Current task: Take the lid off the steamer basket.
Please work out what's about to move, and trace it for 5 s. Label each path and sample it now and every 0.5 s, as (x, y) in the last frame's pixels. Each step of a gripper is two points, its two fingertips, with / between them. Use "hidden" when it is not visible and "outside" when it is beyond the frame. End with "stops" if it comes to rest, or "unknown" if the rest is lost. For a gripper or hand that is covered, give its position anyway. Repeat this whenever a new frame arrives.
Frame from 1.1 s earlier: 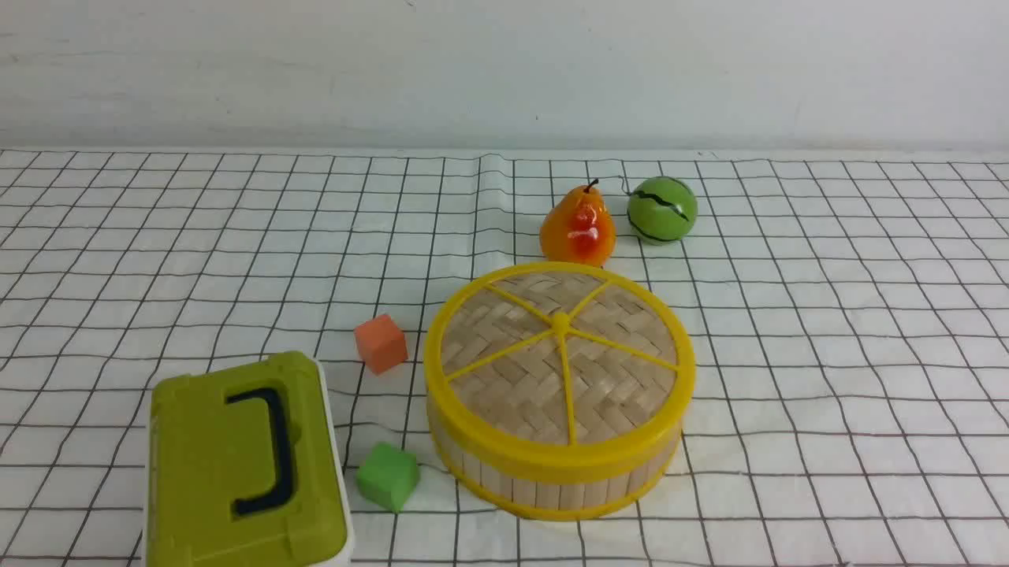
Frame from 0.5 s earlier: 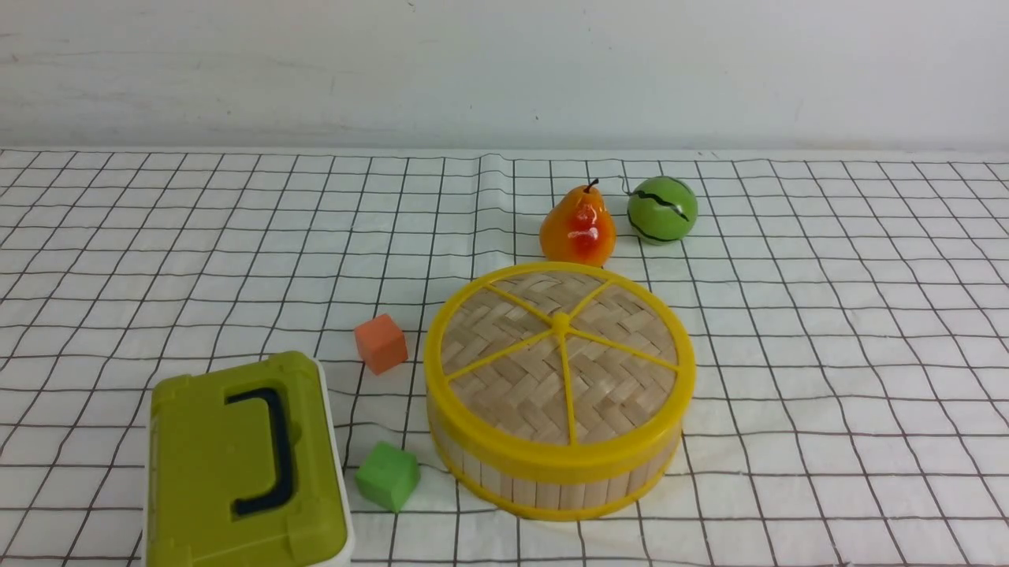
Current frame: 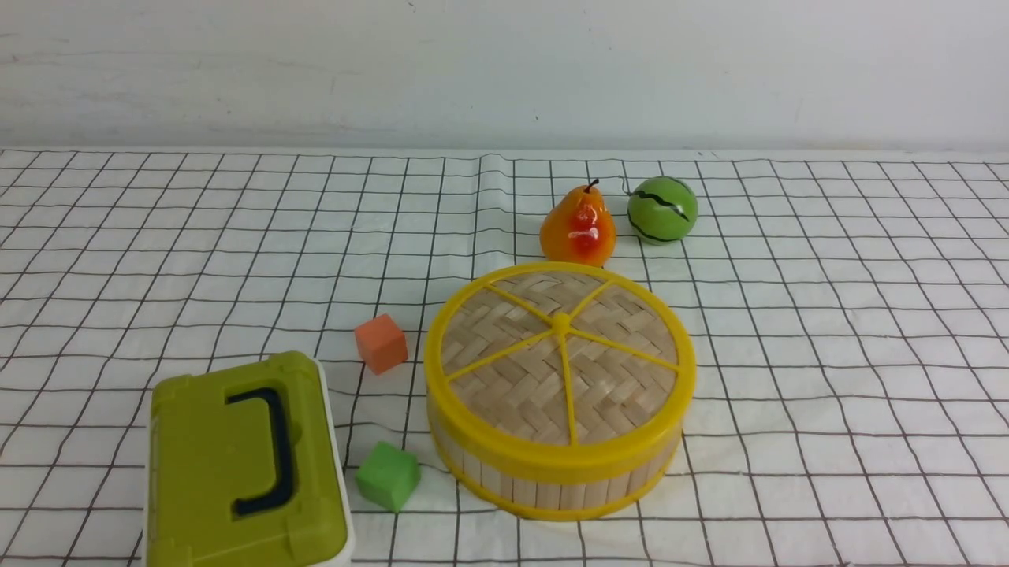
yellow-rimmed woven steamer lid: (560, 365) (560, 365) (560, 365) (560, 365) (560, 365) (560, 365) (635, 343) (738, 313) (841, 282) (914, 377) (869, 404)
robot's right gripper: outside outside outside outside (957, 292)/(957, 292) (654, 267)/(670, 256) (544, 329)/(581, 302) (556, 318)/(566, 311) (770, 169)/(784, 161) (920, 323)/(936, 320) (866, 353)/(880, 350)

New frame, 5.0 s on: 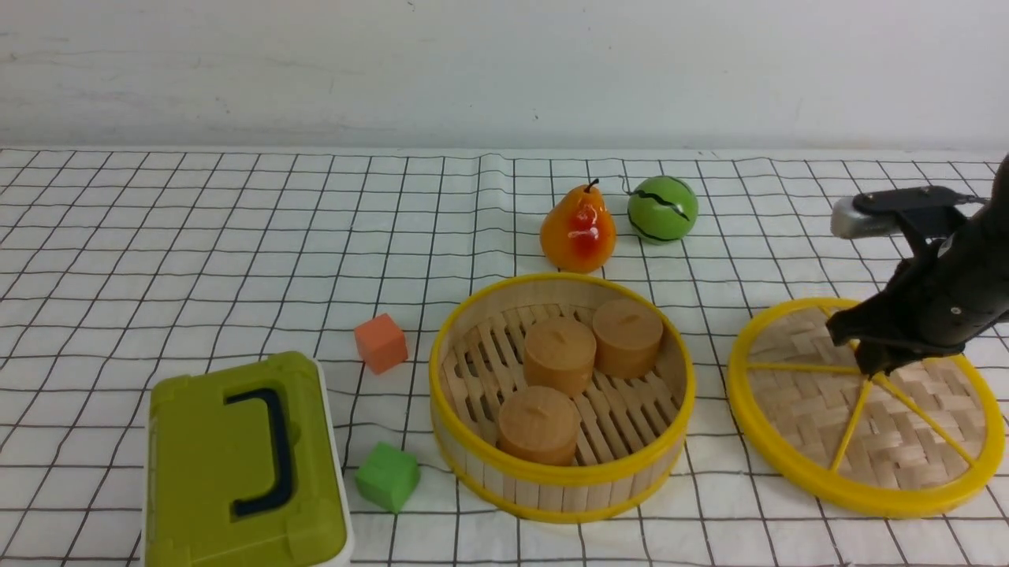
robot's right gripper: (864, 356)/(878, 354) (869, 323)/(909, 318) outside outside outside outside outside stops

